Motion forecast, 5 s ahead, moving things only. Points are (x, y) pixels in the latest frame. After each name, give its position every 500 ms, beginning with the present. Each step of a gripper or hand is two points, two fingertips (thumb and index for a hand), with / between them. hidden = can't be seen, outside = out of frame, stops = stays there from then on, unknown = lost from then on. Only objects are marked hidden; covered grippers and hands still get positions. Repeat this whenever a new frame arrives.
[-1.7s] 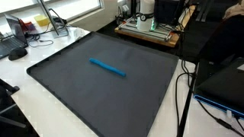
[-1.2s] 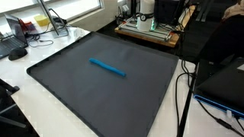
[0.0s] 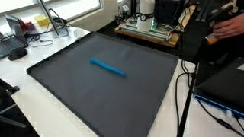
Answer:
wooden roller: (213, 38) (159, 5) hidden hidden hidden hidden hidden hidden hidden hidden hidden
human hand: (219, 24)/(213, 27) outside outside outside outside outside outside outside outside (209, 30)/(204, 37) (205, 20)/(199, 27)

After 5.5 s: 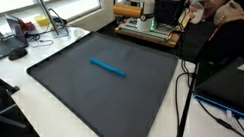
wooden roller: (128, 9) (132, 22) (132, 29) (129, 48) (123, 66) (118, 71) (109, 70) (100, 67) (95, 65) (95, 63) (96, 62)
human hand: (200, 3)/(191, 9) (215, 1)/(207, 3) outside outside outside outside outside outside outside outside outside
gripper: outside outside outside (123, 16)/(135, 18) (117, 40)/(127, 44) (115, 47)/(123, 52) (106, 48)/(113, 53) (93, 44)/(99, 49) (86, 43)/(92, 46) (86, 41)/(91, 44) (88, 42)/(94, 45)

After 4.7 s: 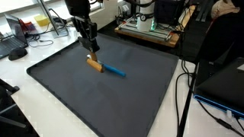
wooden roller: (95, 63) (97, 62) (94, 61) (90, 60) (88, 59) (85, 59) (81, 58) (79, 54) (80, 50) (85, 48) (90, 46)
gripper: (86, 42)/(92, 45) (88, 42)/(94, 45) (85, 43)/(90, 45) (79, 42)/(83, 43) (75, 42)/(79, 42) (71, 43)/(74, 43) (68, 43)/(71, 43) (65, 38)/(67, 37) (67, 30)/(70, 30) (77, 27)/(80, 27) (86, 24)/(91, 25)

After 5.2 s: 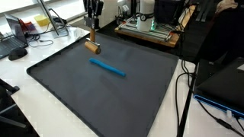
wooden roller: (93, 44) (96, 44) (100, 46) (108, 48) (113, 48) (120, 50) (127, 55) (135, 59) (132, 64) (124, 64) (115, 56)
gripper: (90, 22)/(95, 24) (93, 23)/(98, 25) (97, 24)/(102, 26) (106, 26)/(111, 28) (114, 24)/(118, 27) (124, 21)/(130, 25) (133, 24)/(140, 29) (142, 31)/(152, 36) (132, 38)/(143, 42) (119, 42)/(129, 43) (107, 33)/(117, 32)

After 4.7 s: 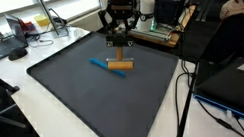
wooden roller: (120, 62) (110, 52) (111, 52) (113, 55) (114, 58) (115, 61) (115, 64) (115, 65) (115, 65) (116, 66) (117, 67)
gripper: (113, 39)/(124, 39) (101, 28)/(111, 26) (100, 27)/(109, 24) (107, 36)/(115, 33) (108, 42)/(114, 37) (109, 45)/(114, 41) (108, 49)/(114, 45) (109, 51)/(115, 46) (111, 52)/(116, 47) (112, 52)/(117, 48) (113, 53)/(118, 48)

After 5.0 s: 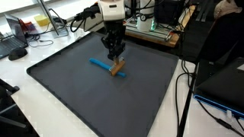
wooden roller: (117, 67) (118, 68) (120, 68) (121, 69) (123, 70) (125, 71) (129, 73) (136, 75) (135, 72) (129, 69) (123, 67)
gripper: (113, 53)/(118, 48) (114, 54)/(119, 49) (115, 54)/(120, 50) (116, 55)/(122, 50) (118, 56)/(124, 51) (120, 56)/(125, 51) (124, 57)/(129, 52) (131, 60)/(135, 55) (130, 54)/(136, 49) (119, 49)/(127, 44) (110, 47)/(120, 43)

